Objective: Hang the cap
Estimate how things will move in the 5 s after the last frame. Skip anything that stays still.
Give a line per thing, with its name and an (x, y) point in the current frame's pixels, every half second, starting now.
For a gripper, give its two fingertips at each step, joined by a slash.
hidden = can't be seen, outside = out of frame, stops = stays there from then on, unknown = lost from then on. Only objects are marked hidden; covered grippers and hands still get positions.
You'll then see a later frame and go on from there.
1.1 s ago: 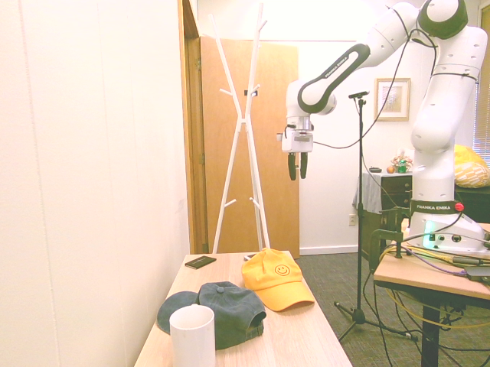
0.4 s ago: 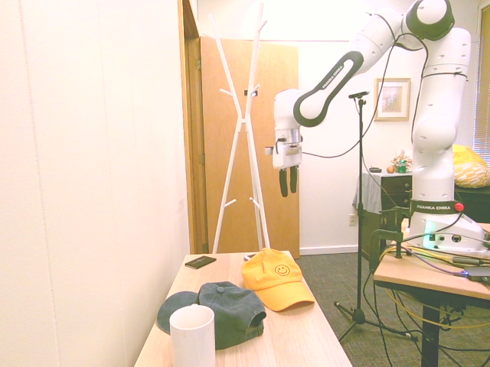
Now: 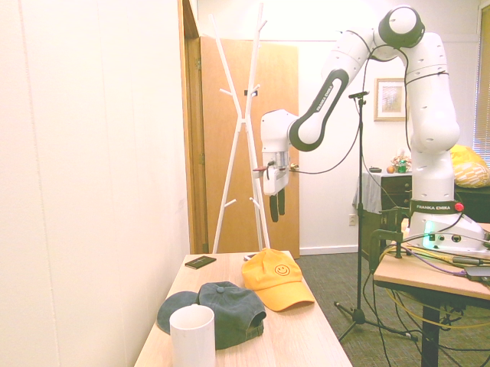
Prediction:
yellow baseball cap: (276, 281) (276, 281) (276, 281) (276, 281) (276, 281) (276, 279) (275, 277) (263, 267) (248, 229) (245, 166) (248, 121)
robot gripper: (276, 222)/(282, 215) (267, 239)/(273, 231) (259, 258)/(263, 245) (260, 259)/(264, 248) (261, 260)/(265, 250) (262, 258)/(264, 252) (262, 255)/(264, 253) (253, 241)/(255, 239) (243, 200)/(244, 198) (241, 141)/(243, 140) (245, 100)/(247, 98)

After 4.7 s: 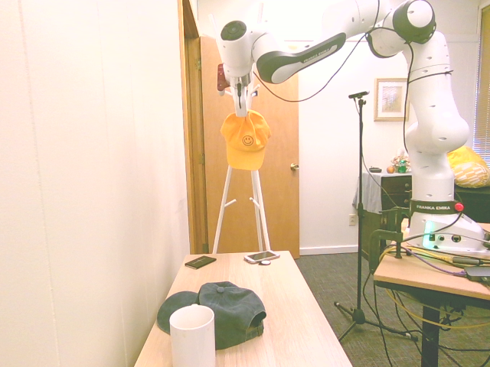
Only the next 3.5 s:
yellow baseball cap: (246, 139) (250, 109) (253, 78) (254, 94) (256, 109) (256, 115) stops
robot gripper: (243, 117)/(244, 115) (247, 88)/(248, 87) (251, 60)/(253, 59) (252, 75)/(254, 73) (253, 91)/(255, 88) (251, 97)/(253, 89) (245, 101)/(248, 89) (230, 106)/(237, 99)

